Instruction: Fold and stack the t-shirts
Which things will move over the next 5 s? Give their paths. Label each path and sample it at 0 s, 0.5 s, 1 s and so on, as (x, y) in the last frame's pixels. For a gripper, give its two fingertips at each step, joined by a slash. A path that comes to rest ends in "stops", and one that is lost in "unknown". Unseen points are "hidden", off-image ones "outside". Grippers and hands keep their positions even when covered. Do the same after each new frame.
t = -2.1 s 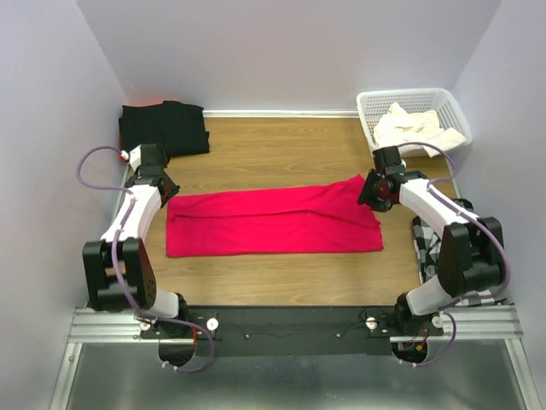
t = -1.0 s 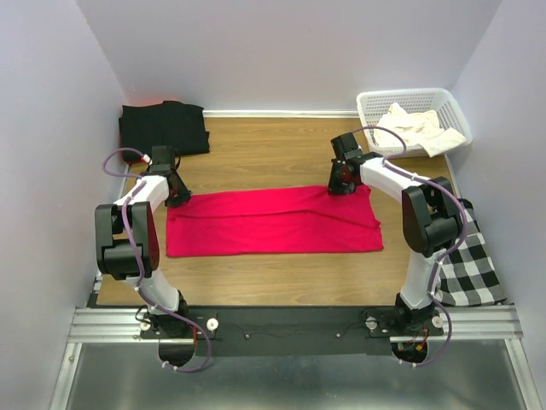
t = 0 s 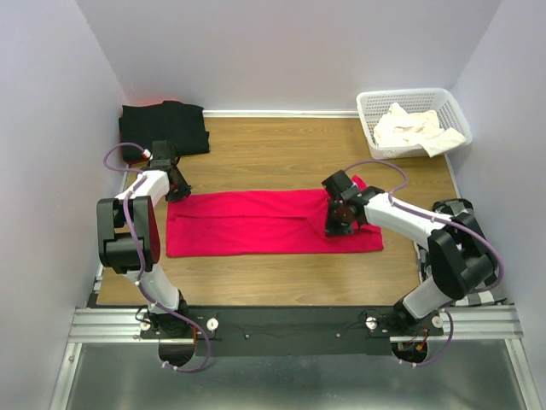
red t-shirt: (275, 222) (275, 224) (275, 225) (275, 213) (273, 197) (273, 194) (273, 194) (273, 194) (280, 201) (296, 221) (299, 224)
robot's left gripper: (183, 197)/(186, 196) (183, 197)/(186, 196) (184, 192)/(187, 191) (183, 193)/(186, 192) (187, 193)/(190, 192) (204, 193)/(207, 192) (212, 193)/(214, 192) (209, 191)/(211, 190) (207, 181)/(209, 180) (221, 176)/(223, 175) (293, 179)/(296, 179)
robot's right gripper: (328, 234)/(328, 234) (332, 233)/(341, 235) (344, 212)/(353, 215) (343, 189)/(351, 192) (330, 152)/(338, 153) (296, 142)/(307, 141) (243, 217)/(252, 212) (236, 238)/(244, 232) (255, 248)/(263, 242) (305, 276)/(313, 271) (317, 239)/(329, 239)

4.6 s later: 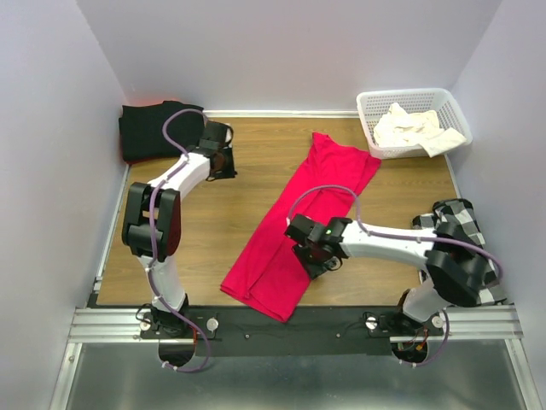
red t-shirt: (299, 225) (299, 224) (299, 224) (299, 224) (279, 208) (272, 204) (270, 208) stops
robot's left gripper: (232, 176)/(234, 176) (302, 184)/(306, 185) (307, 190)/(317, 193) (307, 190)/(318, 195) (275, 173)/(285, 172) (261, 171)/(270, 169) (260, 171)/(270, 171) (232, 190)/(242, 190) (221, 200)/(232, 199) (218, 213)/(229, 212) (219, 218)/(230, 218)
robot's right gripper: (310, 277)/(319, 272) (320, 230)/(332, 230) (352, 215)/(364, 220) (358, 216)/(370, 221) (358, 219)/(370, 224) (351, 221)/(364, 224) (318, 226)/(330, 226) (282, 252)/(292, 247) (291, 274)/(300, 269) (308, 284)/(317, 278) (284, 269)/(294, 264)

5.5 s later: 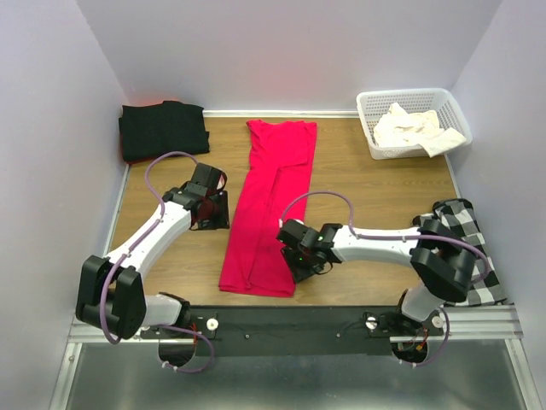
red t-shirt: (270, 208) (270, 208) (270, 208) (275, 214) (282, 221) (282, 222) (282, 222) (282, 222) (282, 222) (282, 221) (282, 206)
robot's left gripper: (217, 227)/(228, 226) (215, 238)/(226, 237) (216, 237)/(225, 235) (216, 237)/(225, 236) (226, 253)/(235, 253) (245, 281)/(256, 282) (242, 293)/(254, 291) (241, 304)/(253, 301) (250, 303)/(253, 302) (252, 293)/(252, 293) (257, 255)/(257, 255)
robot's right gripper: (295, 281)/(304, 276) (308, 288)/(318, 284) (281, 270)/(291, 266) (287, 279)/(296, 274) (301, 286)/(310, 282) (302, 279)/(315, 275) (306, 283)/(320, 279) (310, 295)/(323, 291) (315, 301)/(315, 301) (314, 295)/(314, 295) (310, 268)/(310, 268)

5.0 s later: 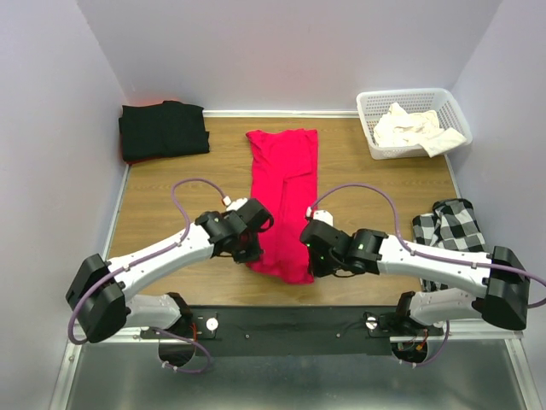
red t-shirt: (282, 206) (282, 194) (283, 188) (281, 181) (281, 177) stops
robot's left gripper: (258, 259)/(258, 259) (254, 225)/(254, 225) (256, 197)/(256, 197) (253, 176)/(253, 176) (253, 161)/(258, 161) (247, 154)/(256, 154) (239, 191)/(247, 192) (240, 210)/(248, 211) (241, 214)/(249, 215) (240, 208)/(248, 209) (241, 213)/(249, 213)
robot's right gripper: (310, 269)/(310, 269) (317, 234)/(317, 234) (318, 202)/(318, 202) (312, 184)/(312, 184) (308, 175)/(314, 175) (306, 172)/(314, 172) (297, 205)/(307, 204) (305, 216)/(317, 216) (308, 223)/(318, 223) (305, 216)/(315, 216) (305, 220)/(309, 220)

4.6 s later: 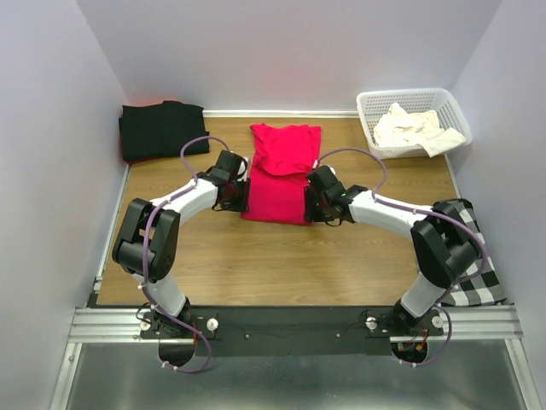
red t-shirt: (282, 175) (282, 175) (282, 177) (282, 182) (282, 188) (284, 186) (286, 182) (284, 173) (279, 167) stops
robot's left gripper: (240, 210)/(248, 210) (244, 212)/(248, 213) (244, 214)/(244, 214) (239, 200)/(239, 200) (237, 200)/(237, 200) (247, 172)/(247, 172) (256, 164)/(256, 164) (255, 152)/(255, 152) (244, 151)/(246, 151) (238, 125)/(243, 125) (257, 150)/(261, 150)
robot's right gripper: (305, 218)/(315, 217) (305, 220)/(305, 220) (308, 222)/(308, 222) (316, 215)/(316, 215) (321, 213)/(321, 213) (323, 189)/(323, 189) (326, 174)/(326, 174) (320, 158)/(320, 158) (312, 147)/(317, 147) (320, 140)/(327, 140) (310, 153)/(316, 153)

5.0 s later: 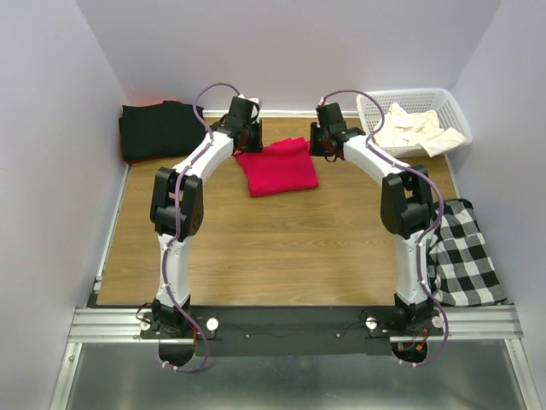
red t-shirt: (279, 167) (279, 167) (278, 167) (274, 166) (274, 166) (274, 166) (270, 162) (264, 158) (256, 152) (234, 140) (213, 128)
robot's left gripper: (257, 150)/(261, 150) (253, 153)/(257, 152) (244, 157)/(248, 156) (240, 151)/(244, 150) (232, 168)/(251, 165) (238, 176)/(255, 171) (248, 174)/(256, 170) (251, 170)/(251, 170) (233, 148)/(233, 148) (219, 142)/(219, 142) (206, 127)/(206, 127)
robot's right gripper: (310, 153)/(316, 153) (297, 147)/(303, 147) (294, 148)/(300, 148) (300, 142)/(307, 142) (309, 152)/(316, 152) (313, 160)/(320, 160) stops

